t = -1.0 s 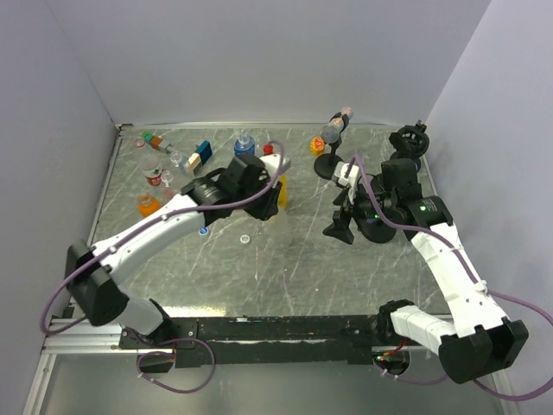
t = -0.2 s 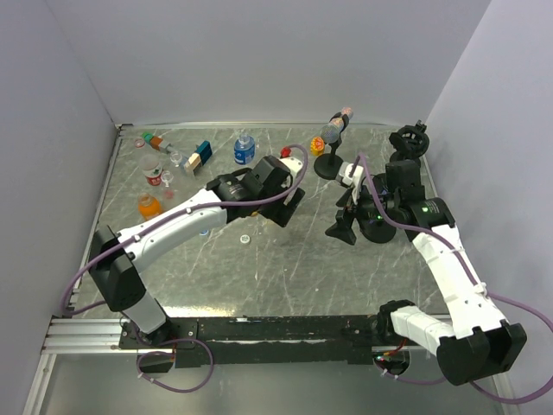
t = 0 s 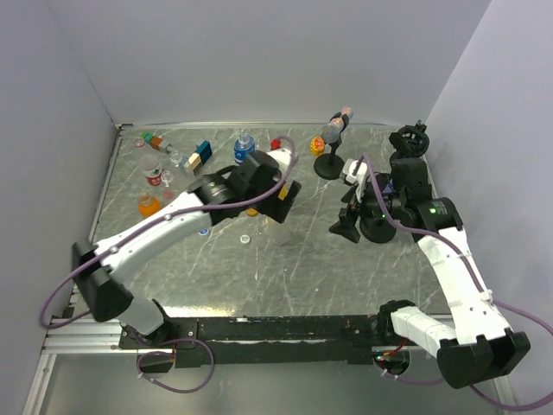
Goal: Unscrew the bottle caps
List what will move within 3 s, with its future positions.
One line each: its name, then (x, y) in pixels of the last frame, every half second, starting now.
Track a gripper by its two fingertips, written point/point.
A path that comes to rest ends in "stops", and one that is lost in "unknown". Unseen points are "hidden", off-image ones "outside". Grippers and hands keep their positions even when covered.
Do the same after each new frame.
robot's left gripper: (260, 192)/(287, 209) (207, 165)/(239, 175) (168, 181)/(200, 185) (167, 189)/(199, 193) (166, 195)/(197, 200) (168, 195)/(200, 199) (170, 194)/(202, 199)
robot's right gripper: (330, 228)/(342, 200) (363, 195)/(395, 176) (381, 185)/(419, 177) (384, 191)/(422, 185) stops

